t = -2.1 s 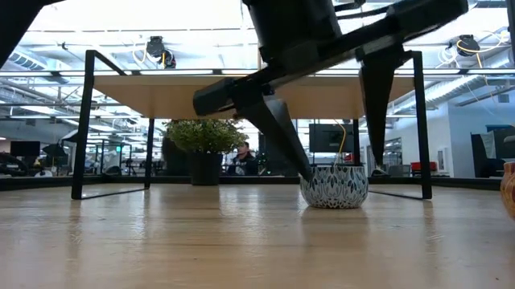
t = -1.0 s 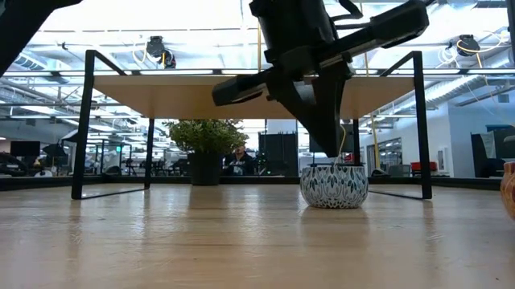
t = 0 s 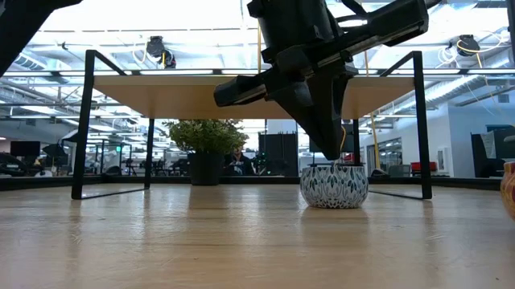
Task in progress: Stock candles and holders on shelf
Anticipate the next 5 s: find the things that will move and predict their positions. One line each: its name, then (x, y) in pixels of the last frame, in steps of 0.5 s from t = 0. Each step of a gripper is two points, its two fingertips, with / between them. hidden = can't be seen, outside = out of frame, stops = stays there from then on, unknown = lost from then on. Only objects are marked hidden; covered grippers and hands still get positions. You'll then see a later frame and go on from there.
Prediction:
white and teal leaf-patterned candle tin: (334, 186) (334, 186) (334, 186) (334, 186) (329, 189) (320, 197) (313, 203) stops
robot's left gripper: (341, 143)/(341, 143) (340, 144)/(341, 144) (337, 145)/(337, 145) (334, 151)/(334, 151) (334, 153)/(334, 153) (329, 151)/(329, 151) (313, 145)/(314, 145) (337, 49)/(337, 49) outside outside outside

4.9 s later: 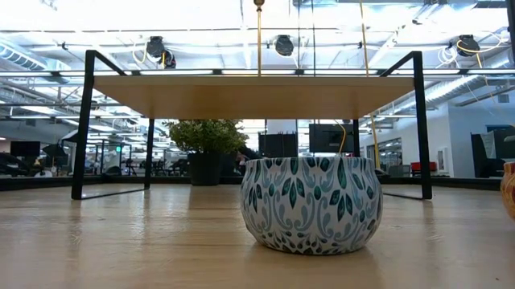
white and teal leaf-patterned candle tin: (311, 206) (311, 206) (311, 206) (311, 206) (311, 206) (311, 206) (310, 206) (308, 207) (306, 206) (302, 204) (300, 202)
robot's right gripper: outside outside outside outside/(343, 11) (354, 19)/(331, 85) (332, 59)/(311, 112) (341, 104)/(313, 154) (347, 101)/(317, 153) (344, 150)/(318, 183) (334, 156)/(314, 185) (335, 160)/(318, 187)

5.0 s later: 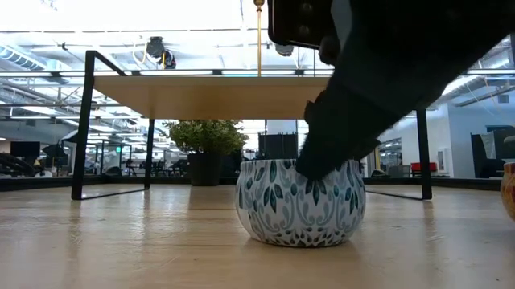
white and teal leaf-patterned candle tin: (300, 202) (300, 202) (300, 202) (301, 201) (295, 106) (282, 22) (282, 5) (281, 3) (280, 2) (283, 15) (303, 32)
robot's left gripper: outside outside outside outside outside outside outside outside outside (167, 5)/outside (194, 15)/outside
robot's right gripper: (335, 160)/(318, 187) (328, 187)/(317, 209) (326, 189)/(321, 208) (339, 192)/(330, 212) (299, 67)/(301, 123) outside/(295, 64) outside/(283, 4) outside outside/(270, 7) (282, 4)/(286, 37) (300, 23)/(302, 52)

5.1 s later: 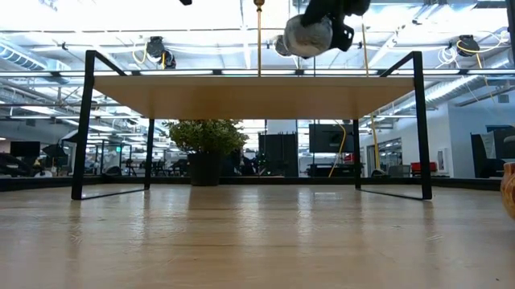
white and teal leaf-patterned candle tin: (307, 35) (307, 30) (293, 22) (284, 24) (282, 41) (280, 58) (278, 60) (277, 64) stops
robot's left gripper: (198, 10)/outside outside outside outside outside outside stops
robot's right gripper: (308, 27)/(308, 55) (304, 18)/(306, 46) (289, 3)/(291, 33) (280, 28)/(284, 55) (281, 36)/(284, 62) (280, 50)/(283, 71) (278, 52)/(281, 72) (277, 61)/(281, 80) stops

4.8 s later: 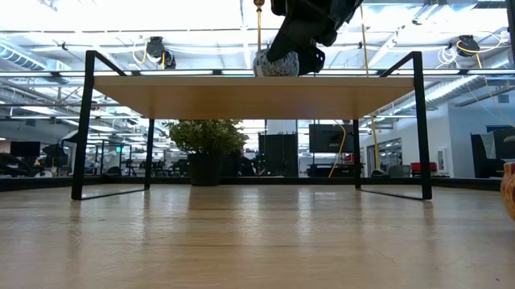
robot's right gripper: (276, 59)/(280, 80) (277, 59)/(281, 81) (275, 57)/(280, 81) (260, 38)/(267, 66) outside/(254, 9) outside/(293, 2) (313, 34)/(313, 35) (315, 68)/(315, 68) (305, 61)/(305, 62) (301, 73)/(301, 73) (307, 42)/(307, 42)

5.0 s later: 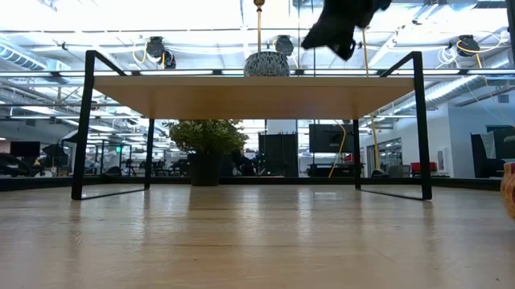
robot's left gripper: outside (185, 3)/outside outside outside outside outside outside outside outside outside outside
robot's right gripper: (307, 42)/(307, 42) outside outside outside outside outside outside (443, 25)/(443, 25) outside outside outside

